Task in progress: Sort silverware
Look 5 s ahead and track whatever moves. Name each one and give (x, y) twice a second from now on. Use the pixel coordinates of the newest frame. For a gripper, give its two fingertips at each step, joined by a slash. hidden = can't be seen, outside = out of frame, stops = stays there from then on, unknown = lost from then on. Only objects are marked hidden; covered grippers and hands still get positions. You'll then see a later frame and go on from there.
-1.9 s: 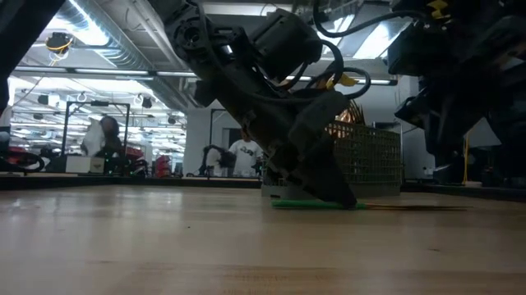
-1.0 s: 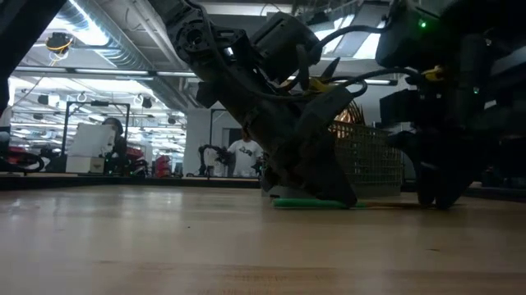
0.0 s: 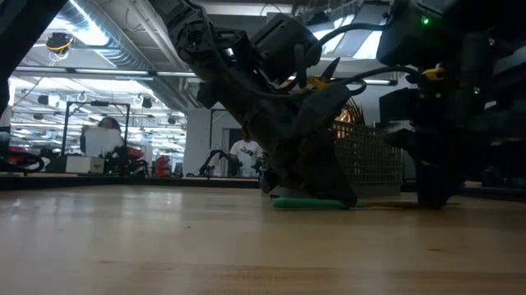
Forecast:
green-handled copper knife: (367, 204) (367, 204) (366, 203) (364, 203) (360, 201) (359, 197) (364, 179) (368, 162) (362, 119) (351, 68) (339, 46)
robot's left gripper: (345, 209)/(349, 207) (347, 208)/(351, 205) (348, 207)/(352, 204) (348, 206)/(352, 203) (353, 203)/(357, 199) (352, 200)/(355, 197) (352, 179)/(354, 176) (341, 129)/(343, 124) (275, 66)/(275, 62) (199, 64)/(199, 61) (188, 73)/(188, 71)
robot's right gripper: (431, 209)/(423, 207) (429, 208)/(427, 207) (432, 209)/(424, 207) (427, 208)/(415, 204) (417, 204)/(416, 204) (427, 201)/(427, 201) (432, 190)/(431, 190) (440, 153)/(439, 153) (429, 100)/(429, 100) (402, 58)/(402, 58) (372, 32)/(372, 31)

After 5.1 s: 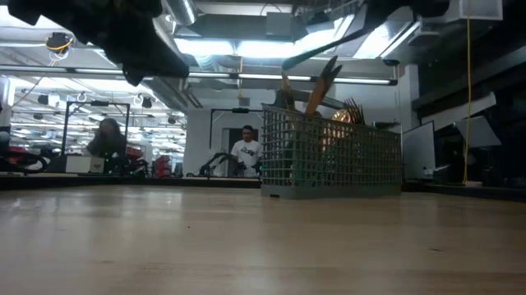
green-handled copper knife: (337, 43) (323, 50) (314, 63) (301, 98) (283, 118) (277, 121) (271, 124) stops
gray cutlery basket with utensils: (331, 155) (331, 155) (331, 155) (326, 155) (307, 154) stops
robot's left gripper: (187, 75)/(187, 72) (196, 63)/(196, 61) (195, 64)/(195, 62) (195, 65)/(195, 62) (195, 64)/(195, 62) (191, 44)/(191, 41) (158, 26)/(157, 23) (138, 39)/(137, 37) (138, 70)/(138, 69) (131, 96)/(131, 95) (126, 110)/(126, 108)
robot's right gripper: (370, 29)/(369, 28) (352, 29)/(352, 29) (339, 32)/(338, 32) (325, 60)/(325, 60) (313, 66)/(310, 64) (309, 61)/(301, 54) (349, 16)/(348, 14) (386, 18)/(386, 21) (397, 71)/(396, 75) (402, 102)/(400, 106) (406, 97)/(404, 102)

